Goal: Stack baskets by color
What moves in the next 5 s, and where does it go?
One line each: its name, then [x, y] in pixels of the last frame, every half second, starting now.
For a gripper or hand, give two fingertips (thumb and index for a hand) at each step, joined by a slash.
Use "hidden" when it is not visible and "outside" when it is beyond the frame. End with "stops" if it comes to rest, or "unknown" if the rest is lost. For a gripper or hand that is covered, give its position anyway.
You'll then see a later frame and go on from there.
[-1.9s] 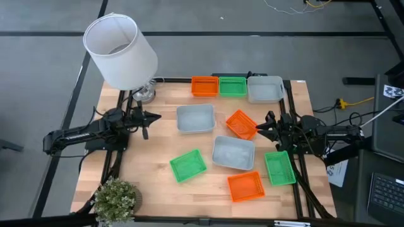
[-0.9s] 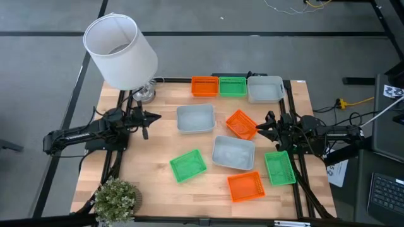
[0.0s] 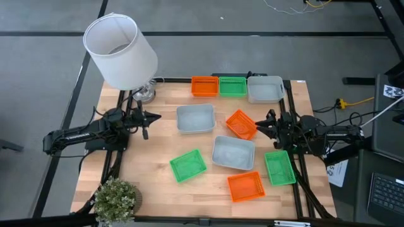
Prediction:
robot's right gripper: [257, 128]/[256, 124] [249, 127]/[249, 124] [248, 125]/[248, 121] [245, 131]/[245, 127] [257, 130]/[255, 125] [235, 118]/[236, 113] [235, 119]/[236, 114] [256, 134]/[258, 130] [268, 150]/[271, 148] [262, 163]/[265, 160] [261, 166]/[264, 163]

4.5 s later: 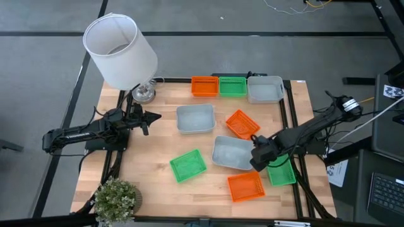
green basket: [280, 168] [281, 170] [282, 171] [282, 171] [282, 171] [283, 170] [279, 159] [265, 127] [244, 93] [223, 75] [230, 84]
robot's right gripper: [262, 163]/[265, 160] [261, 166]/[264, 163] [266, 163]/[270, 161] [268, 164]/[272, 162] [269, 165]/[273, 163] [268, 164]/[272, 163] [264, 160]/[265, 159] [250, 136]/[250, 136] [244, 92]/[244, 92] [217, 84]/[217, 83] [228, 88]/[228, 87]

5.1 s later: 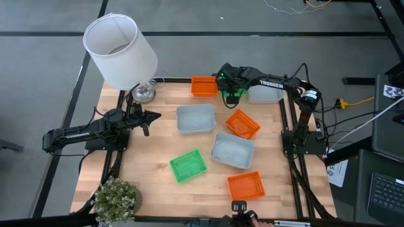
robot's right gripper: [228, 88]/[228, 88] [227, 90]/[227, 89] [229, 91]/[229, 90] [229, 91]/[229, 90] [229, 91]/[229, 90] [229, 92]/[229, 89] [228, 91]/[229, 86] [250, 117]/[252, 113] [246, 121]/[249, 118] [239, 119]/[241, 115] [233, 135]/[235, 132]

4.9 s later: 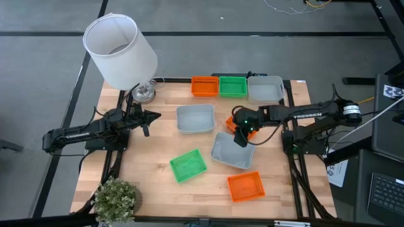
grey basket: [233, 151] [232, 151] [231, 151] [231, 143] [241, 100] [254, 75] [263, 74] [263, 75] [268, 78] [268, 79] [265, 81]
human hand: outside outside outside outside outside outside [306, 220]/[310, 211] [306, 213]/[312, 205] [307, 209]/[317, 199] [304, 206]/[314, 196] [299, 204]/[309, 194]
robot's right gripper: [233, 134]/[235, 130] [235, 140]/[237, 136] [234, 141]/[235, 141] [234, 132]/[234, 132] [246, 85]/[246, 85] [269, 54]/[269, 54] [265, 62]/[265, 62] [263, 61]/[263, 61] [267, 68]/[267, 68] [267, 67]/[267, 67] [261, 71]/[261, 71]

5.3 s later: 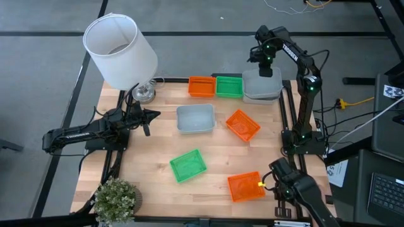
green basket: [230, 86] [228, 86] [225, 86] [225, 86] [224, 86] stops
grey basket: [263, 83] [262, 84] [259, 85] [259, 84] [257, 81] [255, 83] [254, 86] stops
orange basket: [202, 86] [201, 86] [198, 86] [198, 86] [197, 86] stops
green basket: [230, 88] [228, 88] [225, 87] [225, 87] [224, 87] stops
grey basket: [261, 90] [260, 90] [258, 90] [257, 90] [256, 90] stops
robot's right gripper: [260, 72]/[260, 72] [258, 73]/[258, 72] [257, 74]/[257, 73] [259, 72]/[259, 72] [255, 68]/[255, 68] [254, 72]/[254, 72] [253, 73]/[253, 72] [253, 74]/[253, 72] [242, 73]/[242, 72] [234, 104]/[233, 103] [248, 137]/[247, 136]

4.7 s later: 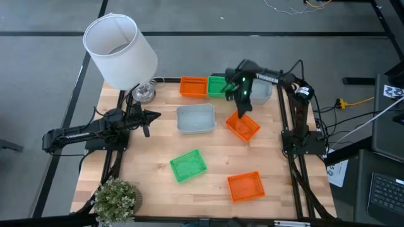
grey basket: [196, 119] [196, 119] [196, 119] [196, 119] [197, 119] [198, 119] [199, 119] [206, 102] [233, 76] [252, 76] [257, 79]
robot's right gripper: [239, 119]/[239, 118] [245, 142]/[244, 140] [205, 132]/[204, 129] [202, 130]/[201, 127] [202, 133]/[201, 130] [200, 132]/[200, 129] [203, 134]/[203, 132] [212, 122]/[212, 122] [241, 90]/[241, 90] [258, 91]/[258, 91] [258, 94]/[258, 94]

